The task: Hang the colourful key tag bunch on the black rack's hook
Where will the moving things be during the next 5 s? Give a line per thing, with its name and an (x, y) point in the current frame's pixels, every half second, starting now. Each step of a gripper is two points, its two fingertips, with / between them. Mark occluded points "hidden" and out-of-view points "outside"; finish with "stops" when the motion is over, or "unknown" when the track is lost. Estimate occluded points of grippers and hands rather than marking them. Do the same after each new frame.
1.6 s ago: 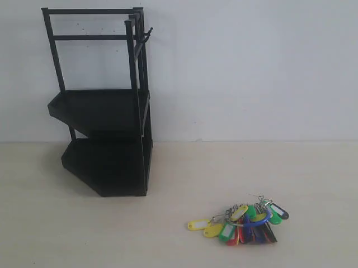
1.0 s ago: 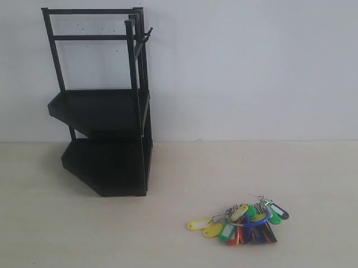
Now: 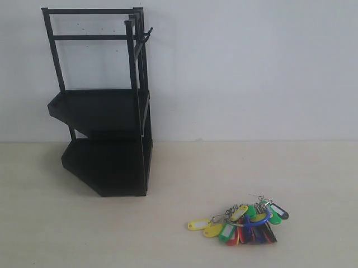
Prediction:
colourful key tag bunch: (242, 223) (242, 223) (242, 223) (242, 223) (242, 223) (242, 223) (242, 223) (242, 223) (242, 223) (235, 203) (237, 161)
robot's right gripper: outside outside outside outside (331, 111)/(331, 111) (291, 188)/(291, 188) (280, 227)/(275, 214) (264, 223)/(256, 199) (255, 236)/(248, 213) (242, 191)/(242, 189) (250, 114)/(252, 114)

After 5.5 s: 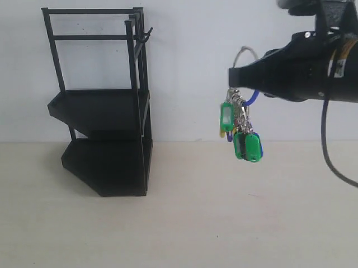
colourful key tag bunch: (242, 114) (236, 111) (230, 108) (225, 106) (233, 119) (231, 128) (241, 129) (256, 127) (199, 92) (185, 80) (176, 82)
robot's right gripper: (250, 74)/(252, 73) (234, 69)/(236, 68) (242, 88)/(244, 87) (245, 71)/(248, 70) (238, 83)/(240, 82) (242, 88)/(244, 87) (224, 51)/(227, 50) (245, 83)/(248, 82) (208, 58)/(210, 57) (183, 47)/(184, 47) (170, 48)/(171, 47)

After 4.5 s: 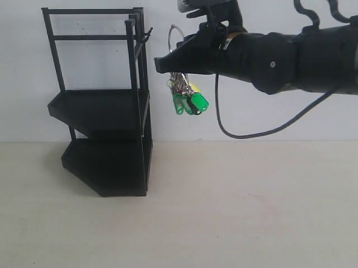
colourful key tag bunch: (185, 80) (176, 82) (166, 83) (158, 85) (157, 88) (154, 89) (146, 88) stops
robot's right gripper: (183, 47)/(184, 47) (170, 48)/(171, 47) (165, 36)/(166, 35) (152, 53)/(154, 52) (152, 56)/(153, 56) (148, 54)/(158, 51) (146, 62)/(170, 56) (201, 95)/(203, 94) (272, 171)/(272, 171) (291, 214)/(291, 214) (322, 181)/(322, 181)

